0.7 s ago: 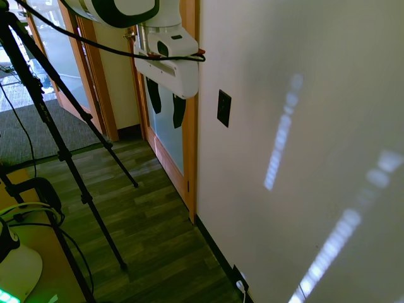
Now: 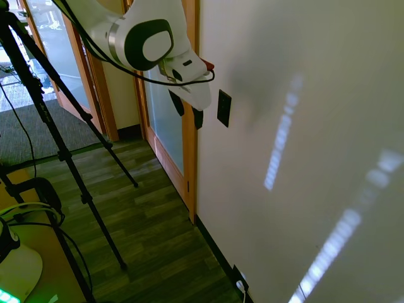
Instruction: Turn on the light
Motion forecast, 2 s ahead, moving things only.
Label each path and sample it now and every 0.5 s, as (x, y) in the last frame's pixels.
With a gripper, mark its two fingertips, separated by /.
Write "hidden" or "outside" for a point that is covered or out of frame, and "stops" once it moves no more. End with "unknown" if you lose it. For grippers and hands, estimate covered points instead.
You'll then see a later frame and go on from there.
robot gripper: (182, 116)/(198, 129) (205, 108)/(220, 121) (213, 108)/(225, 119) (217, 110)/(227, 121) (218, 111)/(226, 121)

